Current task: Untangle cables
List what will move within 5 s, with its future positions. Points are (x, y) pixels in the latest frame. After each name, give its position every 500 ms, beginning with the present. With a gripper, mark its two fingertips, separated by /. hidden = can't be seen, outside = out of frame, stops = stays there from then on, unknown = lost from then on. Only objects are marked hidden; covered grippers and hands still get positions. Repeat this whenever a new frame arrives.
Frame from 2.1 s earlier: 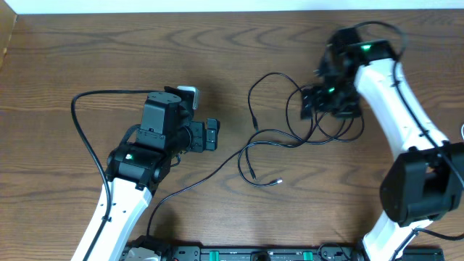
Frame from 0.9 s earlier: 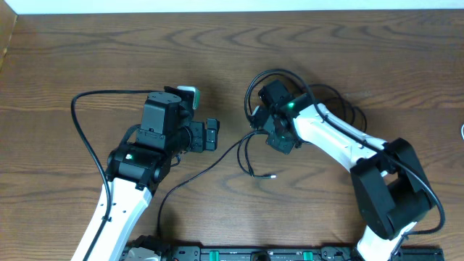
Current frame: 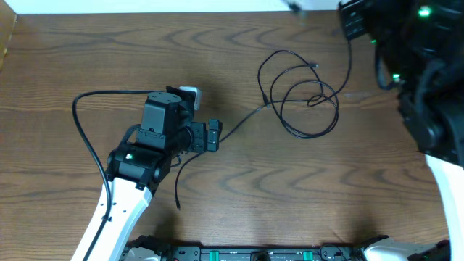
long black cable with silver plug: (316, 83) (339, 88) (342, 93) (340, 101) (337, 109) (336, 105) stops
robot's left gripper: (186, 119)/(221, 125) (201, 120)/(233, 127) (230, 121)/(254, 140) (266, 124)/(284, 153) (267, 127)/(285, 155) (266, 124)/(283, 150) (254, 118)/(275, 139) (254, 120)/(275, 140) (252, 123)/(274, 143) (255, 126)/(276, 145) (255, 126)/(276, 145)
robot's right gripper: outside outside outside (440, 10)/(443, 10) (391, 46)/(438, 51) (309, 94)/(337, 80) (289, 125)/(303, 101) (290, 131)/(301, 112) (289, 124)/(299, 109) (292, 125)/(301, 112) (293, 125)/(299, 117)

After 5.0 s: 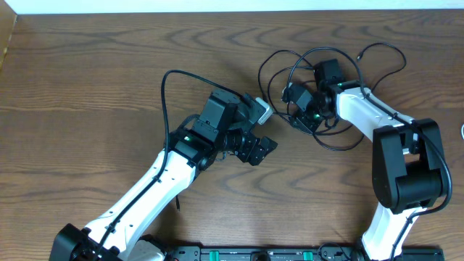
shorter black cable: (257, 115) (257, 115) (257, 115) (259, 113) (262, 110) (271, 97) (317, 58) (344, 92) (334, 158) stops
robot's right gripper: (293, 125)/(299, 117) (299, 110)/(299, 110) (298, 110)/(307, 102) (298, 115)/(306, 108) (299, 118)/(304, 114) (303, 119)/(303, 119) (349, 3)/(349, 3) outside outside (381, 103)/(428, 110) (349, 131)/(383, 138)

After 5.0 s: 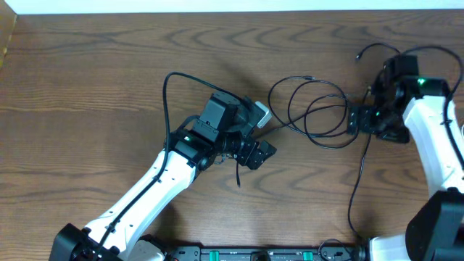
shorter black cable: (334, 158) (334, 158) (331, 154) (334, 134) hidden hidden hidden (447, 83) (438, 73) (433, 67) (433, 67)
robot's left gripper: (254, 131)/(275, 151) (254, 131)/(275, 151) (256, 131)/(274, 148) (256, 119)/(267, 128) (255, 119)/(264, 126) (252, 120)/(264, 130) (246, 116)/(271, 134) (245, 115)/(272, 135) (245, 115)/(272, 135) (245, 116)/(271, 136) (246, 114)/(273, 133)
robot's right gripper: (349, 131)/(383, 138) (347, 137)/(373, 143) (357, 136)/(357, 136) (390, 58)/(390, 58) outside outside outside outside outside (416, 72)/(446, 97) (360, 101)/(391, 114)

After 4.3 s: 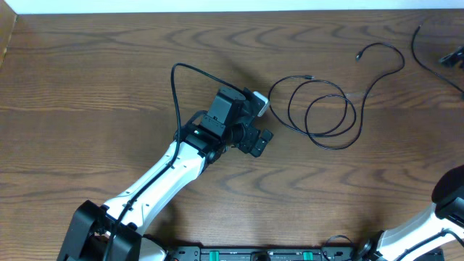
robot's right gripper: (443, 63)/outside (383, 90)/(416, 106) (337, 114)/(367, 124) (322, 125)/(352, 136) (323, 127)/(350, 146) (313, 122)/(327, 152) (309, 126)/(319, 148) (329, 132)/(335, 142) (338, 134)/(338, 134) (341, 127)/(341, 127) (358, 94)/(358, 94)

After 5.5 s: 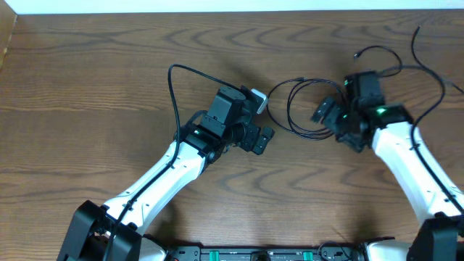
robot's right gripper: (317, 116)/(345, 137) (313, 126)/(325, 153) (317, 120)/(322, 152) (319, 118)/(333, 146) (318, 132)/(343, 125) (302, 144)/(316, 126) (306, 149)/(318, 124) (304, 148)/(316, 127) (303, 143)/(309, 132) (301, 146)/(301, 146) (301, 133)/(301, 133)

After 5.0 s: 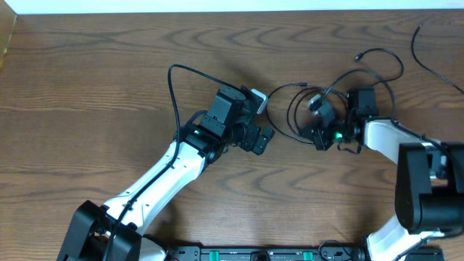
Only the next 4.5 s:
long black cable with silver plug: (326, 105) (328, 99) (330, 101) (332, 103) (335, 101) (335, 98) (333, 96) (331, 96) stops
robot's left gripper: (245, 114)/(273, 133) (245, 114)/(273, 133) (245, 115)/(273, 134) (244, 116)/(272, 135) (254, 127)/(279, 146) (255, 132)/(279, 151) (255, 133)/(280, 152) (256, 133)/(281, 152) (254, 131)/(279, 150) (251, 129)/(277, 148)
robot's right gripper: (301, 133)/(301, 133) (315, 102)/(315, 102) (345, 108)/(345, 108) (363, 126)/(363, 126) (369, 138)/(369, 138) (345, 134)/(368, 150) (340, 109)/(364, 124) (339, 107)/(361, 117) (327, 111)/(348, 118) (332, 122)/(350, 130)

